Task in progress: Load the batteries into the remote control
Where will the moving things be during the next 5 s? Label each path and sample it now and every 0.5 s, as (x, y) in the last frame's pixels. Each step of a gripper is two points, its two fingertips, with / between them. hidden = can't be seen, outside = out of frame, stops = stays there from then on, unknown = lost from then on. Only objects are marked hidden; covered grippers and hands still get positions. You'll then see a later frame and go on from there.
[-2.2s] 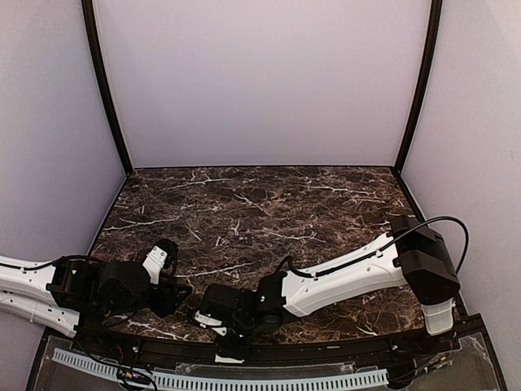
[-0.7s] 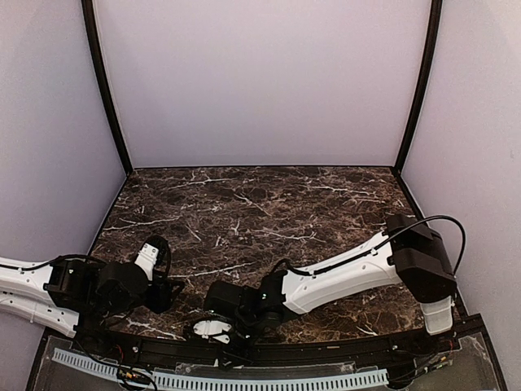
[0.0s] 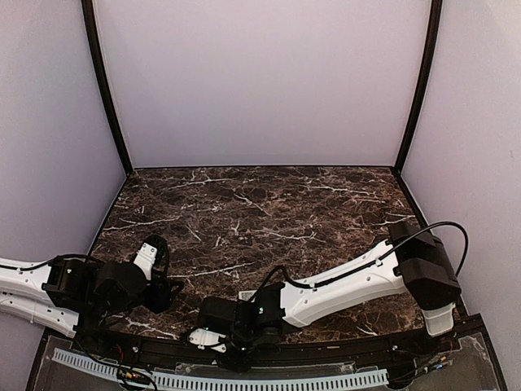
white battery cover: hidden (229, 358) (227, 292) (240, 200) (252, 150) (255, 150) (251, 150) (246, 151) (235, 124) (243, 125) (261, 142)
robot's left gripper: (167, 276)/(183, 284) (167, 276)/(183, 285) (180, 259)/(196, 273) (234, 205)/(251, 223) (257, 175)/(264, 184) (257, 166)/(263, 175) (265, 167)/(265, 168) (255, 163)/(255, 164) (220, 117)/(220, 118) (247, 138)/(247, 138) (251, 140)/(251, 140)
robot's right gripper: (221, 367)/(221, 363) (225, 359)/(225, 359) (224, 272)/(225, 272) (234, 176)/(234, 176) (255, 141)/(256, 141) (257, 144)/(257, 144) (257, 148)/(257, 147) (258, 157)/(263, 148) (271, 134)/(281, 140) (280, 119)/(290, 129) (266, 138)/(271, 144)

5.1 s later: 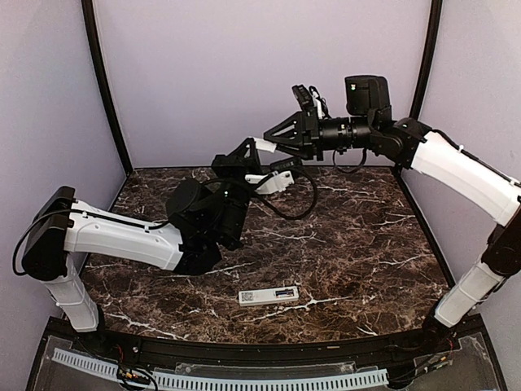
white battery cover: (264, 145) (265, 146) (265, 146) (282, 164) (301, 234) (303, 271) (299, 275) (296, 277) (305, 270) (306, 274) (307, 274)
robot's left gripper: (251, 139)/(251, 140) (254, 141)/(254, 141) (251, 137)/(256, 149) (244, 158)/(261, 185) (247, 253)/(258, 276) (247, 282)/(253, 305) (248, 288)/(253, 306) (265, 279)/(270, 291) (286, 300)/(286, 300) (286, 296)/(286, 296) (285, 296)/(285, 296)
robot's right gripper: (265, 137)/(269, 143) (266, 148)/(266, 150) (266, 149)/(267, 150) (295, 160)/(295, 161) (310, 240)/(310, 240) (309, 275)/(309, 275) (300, 287)/(300, 287) (304, 276)/(304, 276) (313, 273)/(313, 273) stops

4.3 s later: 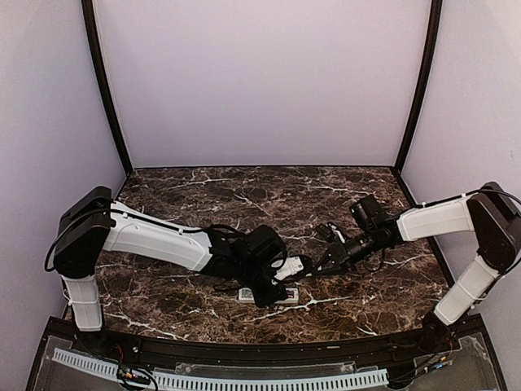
white battery cover: (306, 274) (307, 274) (307, 274) (308, 275) (302, 280) (300, 282) (293, 288) (287, 287) stops
robot's left gripper: (286, 298)/(286, 298) (285, 295)/(285, 296) (286, 296)/(287, 297) (284, 288)/(287, 295) (243, 284)/(245, 308) (244, 284)/(246, 306) (250, 296)/(251, 307) (250, 297)/(252, 308) (250, 296)/(252, 308) (251, 295)/(254, 309) (269, 283)/(274, 303)
robot's right gripper: (313, 272)/(314, 272) (314, 273)/(314, 273) (315, 273)/(315, 273) (314, 276)/(314, 276) (306, 282)/(307, 283) (306, 282)/(306, 283) (300, 289)/(300, 289) (293, 287)/(293, 287) stops

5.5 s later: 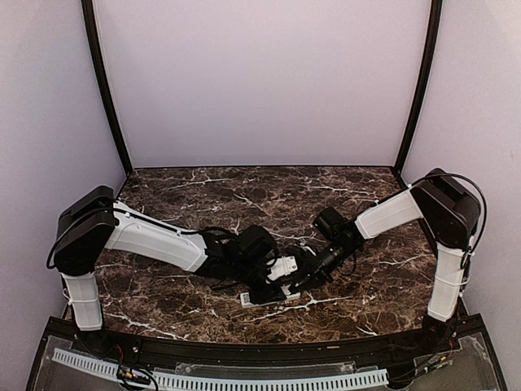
robot's right gripper: (291, 291)/(291, 291) (291, 290)/(291, 291) (291, 290)/(291, 291) (291, 290)/(291, 291) (291, 290)/(291, 291) (291, 291)/(292, 291) (290, 286)/(293, 288) (297, 279)/(302, 281) (298, 285)/(301, 286) stops

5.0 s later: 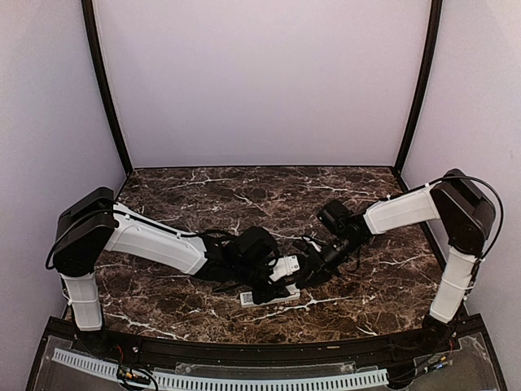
robot's left gripper: (285, 289)/(287, 296) (285, 288)/(287, 297) (284, 288)/(286, 298) (285, 295)/(285, 295) (285, 294)/(285, 295) (284, 296)/(284, 296) (280, 307)/(280, 307) (279, 306)/(279, 306) (263, 278)/(267, 300) (251, 284)/(255, 305) (256, 292)/(258, 303)
robot's right gripper: (297, 287)/(298, 287) (298, 288)/(298, 288) (298, 288)/(299, 288) (298, 288)/(299, 288) (298, 288)/(299, 288) (296, 284)/(300, 285) (300, 276)/(300, 276) (297, 279)/(297, 280) (296, 283)/(296, 283) (295, 289)/(295, 289) (295, 289)/(295, 289)

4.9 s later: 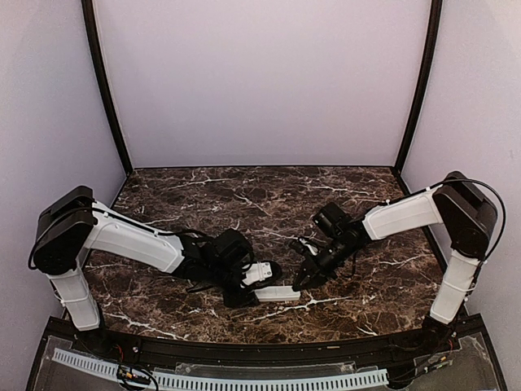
white remote control: (270, 294) (274, 293) (274, 293) (274, 293) (276, 292) (285, 291) (295, 290) stops
white battery cover: (287, 290) (291, 289) (291, 288) (291, 289) (293, 288) (302, 286) (312, 284) stops
robot's left gripper: (254, 289)/(257, 304) (259, 293)/(261, 304) (260, 293)/(262, 304) (260, 292)/(262, 303) (260, 292)/(263, 303) (263, 291)/(266, 302) (281, 286)/(284, 300) (273, 288)/(277, 304) stops
robot's right gripper: (295, 289)/(295, 289) (294, 285)/(294, 285) (292, 272)/(292, 272) (296, 293)/(296, 293) (294, 268)/(294, 268) (324, 273)/(324, 273) (331, 277)/(331, 277) (334, 276)/(334, 276) (327, 262)/(327, 262) (313, 268)/(313, 268) (315, 275)/(315, 275)

